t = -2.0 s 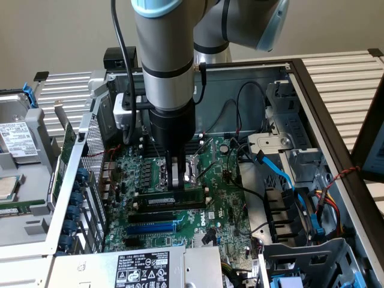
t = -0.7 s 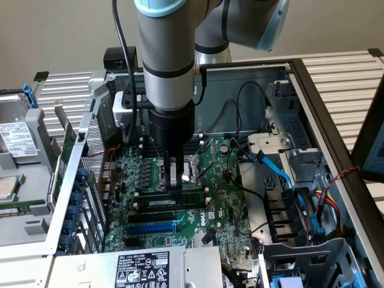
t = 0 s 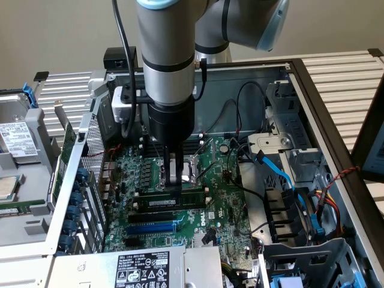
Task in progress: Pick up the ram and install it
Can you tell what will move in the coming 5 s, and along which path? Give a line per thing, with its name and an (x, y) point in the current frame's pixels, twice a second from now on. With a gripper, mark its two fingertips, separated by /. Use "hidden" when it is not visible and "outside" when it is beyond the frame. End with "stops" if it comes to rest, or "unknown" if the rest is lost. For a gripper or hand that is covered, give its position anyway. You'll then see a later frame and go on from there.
black robot gripper: (176, 201)/(175, 196) (175, 199)/(175, 194) (175, 198)/(174, 193) (174, 196)/(173, 192) (174, 195)/(173, 192) (173, 195)/(173, 191) (173, 194)/(172, 191) (172, 193)/(172, 190) (172, 194)/(172, 191) (173, 195)/(172, 193) (173, 197)/(172, 194)

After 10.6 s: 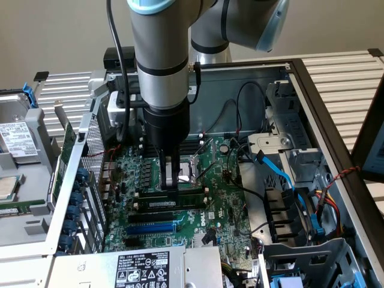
black robot gripper: (172, 200)/(172, 198) (172, 201)/(172, 198) (172, 197)/(171, 194) (170, 188)/(170, 185) (169, 185)/(168, 183) (168, 185)/(167, 182) stops

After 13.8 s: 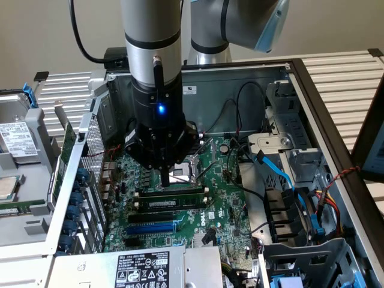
black robot gripper: (163, 186)/(167, 185) (159, 188)/(163, 187) (155, 190)/(160, 189) (151, 192)/(156, 191) (150, 194)/(154, 193) (149, 195)/(153, 195) (148, 197)/(152, 197) (147, 199)/(151, 199) (147, 200)/(151, 199) (147, 195)/(151, 194) (152, 193)/(156, 192)

